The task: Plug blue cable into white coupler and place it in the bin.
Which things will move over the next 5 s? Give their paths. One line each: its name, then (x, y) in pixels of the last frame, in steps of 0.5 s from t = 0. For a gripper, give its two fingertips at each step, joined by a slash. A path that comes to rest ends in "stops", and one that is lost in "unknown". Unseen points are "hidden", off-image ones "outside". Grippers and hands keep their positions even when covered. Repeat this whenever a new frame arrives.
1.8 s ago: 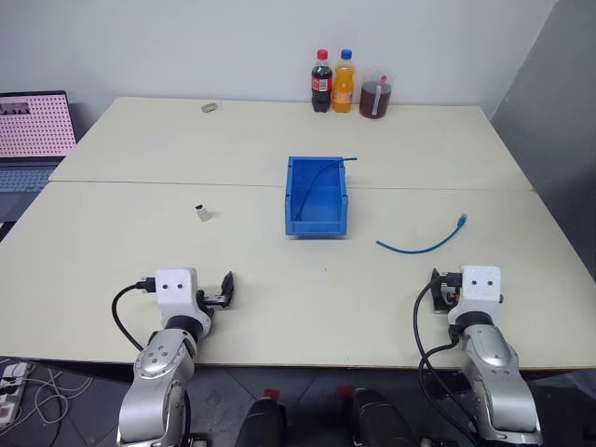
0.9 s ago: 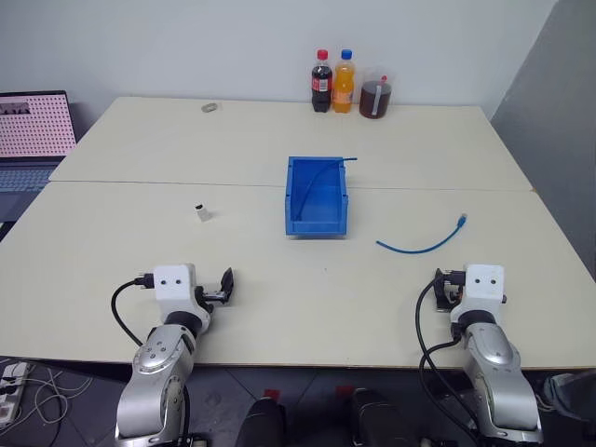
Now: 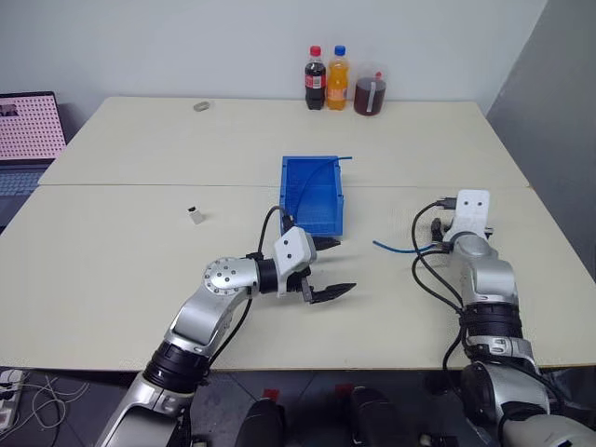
blue network cable: (426, 245) (429, 246) (460, 259) (387, 281) (348, 293) (333, 299) (333, 299) (333, 300) (361, 260) (386, 235) (388, 238)
left gripper: (342, 242)/(357, 284) (335, 244)/(352, 285) (301, 213)/(322, 251) (242, 297)/(272, 326) (221, 317)/(257, 343) (235, 294)/(261, 323) (273, 264)/(275, 300) (271, 278)/(271, 294) (296, 277)/(297, 282) (316, 277)/(318, 281) (319, 281)/(320, 285)
right gripper: (435, 220)/(484, 223) (451, 225)/(465, 227) (472, 231)/(478, 232) (348, 259)/(350, 255) (298, 289)/(301, 270) (305, 306)/(312, 272) (336, 296)/(354, 260) (342, 283)/(362, 251) (331, 294)/(348, 271) (313, 284)/(319, 275) (306, 272)/(308, 268)

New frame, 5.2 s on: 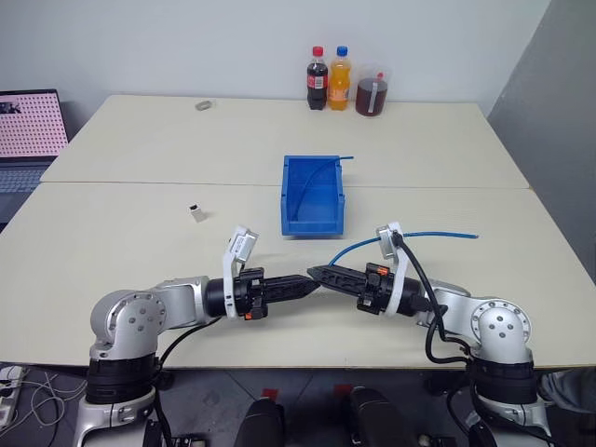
blue network cable: (387, 239) (386, 239) (391, 225) (404, 218) (409, 204) (412, 202) (416, 199) (397, 196) (374, 226) (369, 232) (364, 229)
white coupler: (199, 213) (199, 213) (199, 213) (199, 213) (199, 213) hidden hidden (301, 283) (312, 283) stops
left gripper: (319, 281)/(320, 285) (318, 278)/(319, 282) (278, 276)/(290, 292) (186, 235)/(233, 245) (180, 222)/(222, 223) (202, 226)/(231, 228) (225, 230)/(239, 233) (303, 280)/(309, 294) (314, 277)/(319, 294) stops
right gripper: (306, 272)/(308, 269) (309, 272)/(311, 269) (319, 255)/(321, 252) (331, 246)/(333, 243) (335, 235)/(337, 232) (337, 233)/(339, 230) (339, 230)/(341, 227) (320, 237)/(322, 232) (304, 267)/(307, 260) (303, 272)/(305, 264) (302, 274)/(304, 266)

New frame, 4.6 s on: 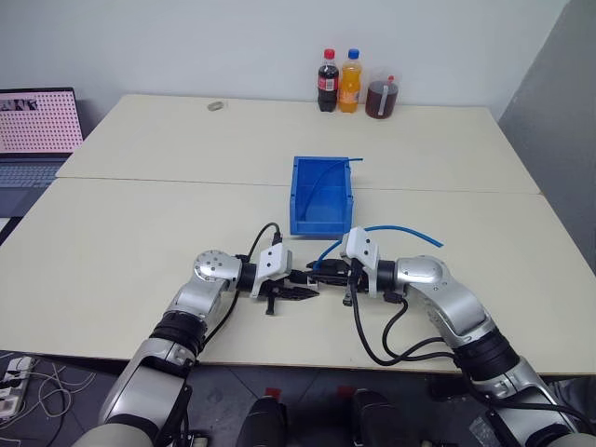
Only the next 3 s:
blue network cable: (369, 233) (363, 228) (359, 224) (360, 226) (359, 232) (364, 194) (369, 164)
white coupler: (312, 283) (311, 284) (311, 284) (312, 284) (310, 285) (317, 240) (322, 204)
left gripper: (315, 278)/(320, 294) (314, 279)/(319, 294) (313, 279)/(319, 294) (314, 280)/(319, 294) (313, 278)/(319, 297) (286, 249)/(307, 273) (264, 226)/(297, 253)
right gripper: (303, 273)/(305, 265) (302, 274)/(303, 266) (302, 275)/(302, 268) (305, 278)/(305, 271) (304, 280)/(304, 272) (310, 222)/(311, 217) (315, 176)/(317, 172)

